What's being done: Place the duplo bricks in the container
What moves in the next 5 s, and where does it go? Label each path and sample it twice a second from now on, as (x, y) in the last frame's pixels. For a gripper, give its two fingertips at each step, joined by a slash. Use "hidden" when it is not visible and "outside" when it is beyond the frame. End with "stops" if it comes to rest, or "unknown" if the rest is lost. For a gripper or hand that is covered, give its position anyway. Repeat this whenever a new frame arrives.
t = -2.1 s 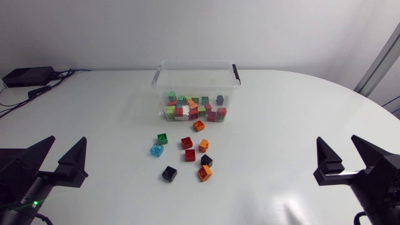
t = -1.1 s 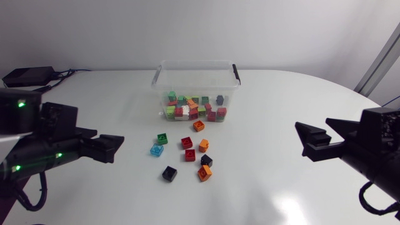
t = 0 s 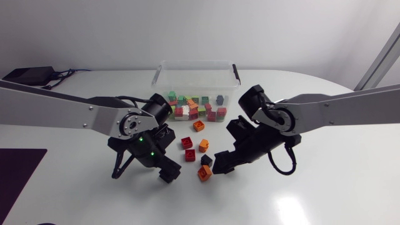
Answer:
black duplo brick: (169, 174) (169, 173) (168, 171) (168, 121) (173, 63) (177, 56) (182, 101) stops
orange duplo brick: (204, 173) (204, 173) (204, 174) (206, 128) (212, 72) (208, 79) (212, 104) (212, 104) (212, 104) hidden hidden
translucent blue duplo brick: hidden hidden hidden (157, 150) (157, 150) (157, 150) (157, 150) (157, 150) (157, 150) (155, 134) (158, 95)
black duplo brick: (206, 161) (206, 161) (206, 161) (206, 161) (206, 161) (206, 161) (206, 161) hidden (206, 161) (207, 143) (209, 106)
robot's left gripper: (157, 169)/(174, 182) (167, 172)/(175, 179) (166, 170)/(173, 174) (165, 122)/(172, 126) (172, 69)/(180, 70) (173, 59)/(182, 60) (139, 64)/(161, 69) (142, 141)/(160, 150) (149, 152)/(162, 160) (155, 149)/(160, 153) (156, 87)/(164, 90)
robot's right gripper: (213, 176)/(232, 169) (205, 180)/(222, 172) (200, 178)/(209, 174) (204, 131)/(209, 129) (210, 74)/(215, 74) (205, 74)/(217, 73) (210, 85)/(233, 76) (198, 158)/(217, 139) (202, 171)/(218, 153) (205, 168)/(210, 163) (205, 109)/(210, 106)

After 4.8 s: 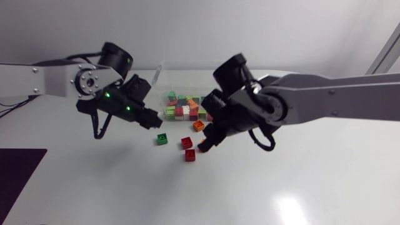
translucent blue duplo brick: (154, 122) (164, 55) hidden hidden (186, 96) stops
black duplo brick: (208, 130) (210, 70) (208, 71) (209, 87) (211, 104) (211, 111) (211, 111) hidden (211, 111) stops
green duplo brick: (162, 139) (162, 139) (162, 139) (162, 139) (162, 139) (162, 139) (161, 139) (160, 130) (170, 73) (174, 72) (177, 95)
orange duplo brick: (204, 146) (204, 146) (204, 146) (204, 146) (204, 146) (204, 145) (204, 144) hidden hidden (215, 84) (210, 102)
robot's left gripper: (153, 123)/(159, 126) (162, 60)/(169, 62) (166, 64)/(176, 65) (138, 48)/(158, 54) (155, 116)/(163, 132) (161, 131)/(165, 147) (170, 139)/(172, 149) (164, 135)/(164, 140) (176, 73)/(180, 79) (179, 54)/(186, 59) (158, 47)/(175, 58)
robot's right gripper: (206, 138)/(211, 133) (204, 79)/(210, 76) (206, 77)/(214, 74) (209, 81)/(232, 69) (209, 136)/(225, 116) (202, 153)/(214, 135) (199, 151)/(207, 139) (202, 137)/(207, 130) (209, 91)/(217, 85) (207, 76)/(215, 71) (211, 75)/(231, 63)

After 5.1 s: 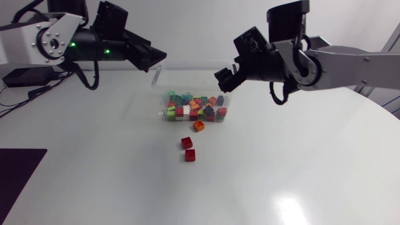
red duplo brick: (186, 142) (186, 142) (186, 142) (186, 142) (187, 141) (184, 124) (174, 58) (178, 77) (188, 104) stops
red duplo brick: (190, 155) (190, 155) (190, 155) (190, 155) (191, 154) (200, 131) (205, 71) (209, 82) (215, 101) (216, 105) hidden
robot's left gripper: (152, 48)/(168, 60) (157, 108)/(165, 127) (172, 141)/(176, 159) (182, 139)/(185, 156) (186, 139)/(188, 149) (184, 126)/(185, 133) (172, 61)/(176, 67) (166, 60)/(179, 69) (117, 36)/(140, 49) (93, 72)/(120, 85) (88, 99)/(115, 110)
robot's right gripper: (212, 80)/(233, 65) (204, 140)/(216, 114) (200, 173)/(205, 148) (193, 173)/(196, 150) (191, 164)/(193, 155) (199, 142)/(201, 132) (202, 81)/(208, 74) (199, 80)/(212, 69) (207, 70)/(231, 55) (200, 116)/(222, 101) (194, 140)/(213, 128)

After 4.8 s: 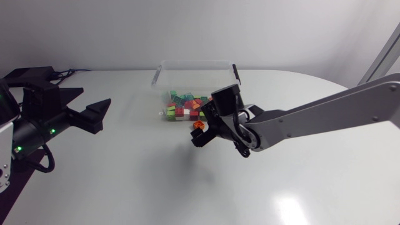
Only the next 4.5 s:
orange duplo brick: (199, 126) (199, 126) (199, 126) (199, 126) (212, 91) (210, 57) (201, 82) (198, 104) (198, 108) (198, 108)
robot's left gripper: (86, 91)/(114, 103) (88, 108)/(116, 119) (81, 116)/(111, 125) (68, 118)/(100, 128) (54, 124)/(88, 134) (47, 130)/(81, 134) (51, 135)/(85, 139) stops
robot's right gripper: (195, 133)/(215, 120) (194, 139)/(212, 127) (192, 134)/(209, 124) (195, 129)/(202, 125) (204, 97)/(213, 93) (206, 59)/(216, 57) (194, 75)/(204, 72) (205, 49)/(231, 41) (281, 39)/(322, 29) (336, 81)/(385, 74)

